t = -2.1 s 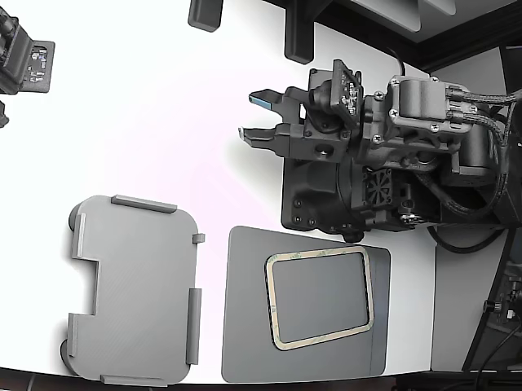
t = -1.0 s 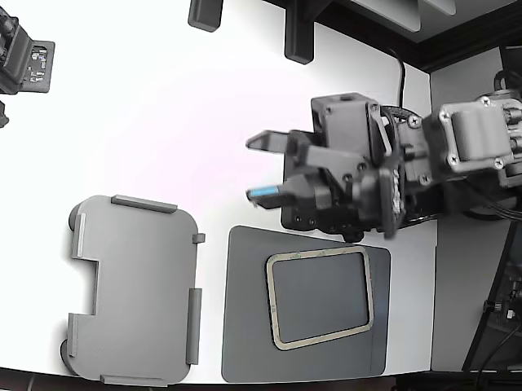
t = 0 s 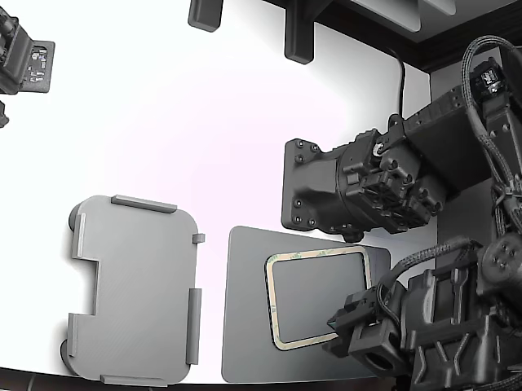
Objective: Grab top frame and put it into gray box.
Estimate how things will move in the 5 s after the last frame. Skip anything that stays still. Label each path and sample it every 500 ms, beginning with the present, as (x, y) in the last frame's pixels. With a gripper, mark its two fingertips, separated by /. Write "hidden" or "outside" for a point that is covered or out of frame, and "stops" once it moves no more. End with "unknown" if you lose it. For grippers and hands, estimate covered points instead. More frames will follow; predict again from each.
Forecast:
tan rectangular frame: (321, 296) (321, 296) (321, 296) (321, 296) (321, 296) (321, 296) (321, 296) (321, 296) (324, 308) (331, 335) (338, 361)
black robot gripper: (328, 323)/(323, 346) (337, 326)/(335, 354) (345, 328)/(344, 359) (348, 327)/(349, 357) (351, 323)/(352, 353) (345, 322)/(346, 347) (343, 321)/(344, 345) (341, 321)/(343, 343) (339, 332)/(340, 350) (334, 356)/(335, 368) (329, 380)/(329, 386)

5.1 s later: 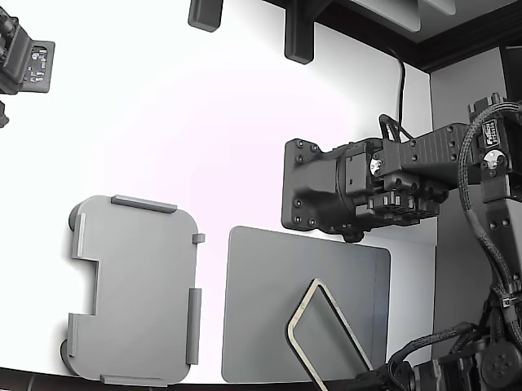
tan rectangular frame: (339, 365) (309, 372) (266, 354) (217, 329) (152, 297) (144, 302) (140, 300) (141, 296) (140, 292) stops
black robot gripper: (328, 383)/(329, 389) (289, 365)/(285, 360) (254, 313)/(250, 318) (221, 264)/(219, 279) (197, 262)/(194, 266) (189, 275)/(185, 279) (187, 271)/(183, 276) (187, 268)/(183, 273) (186, 263)/(182, 268) stops

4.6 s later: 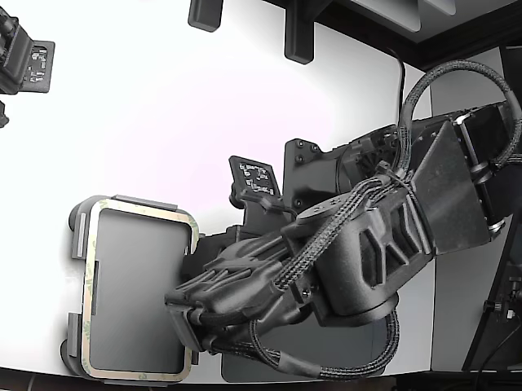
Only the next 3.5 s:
black robot gripper: (184, 263)/(180, 268) (184, 260)/(179, 266) (183, 261)/(179, 266) (179, 257)/(173, 265) (170, 247)/(163, 258) (179, 170)/(170, 188) (234, 86)/(219, 118) (252, 86)/(241, 124)

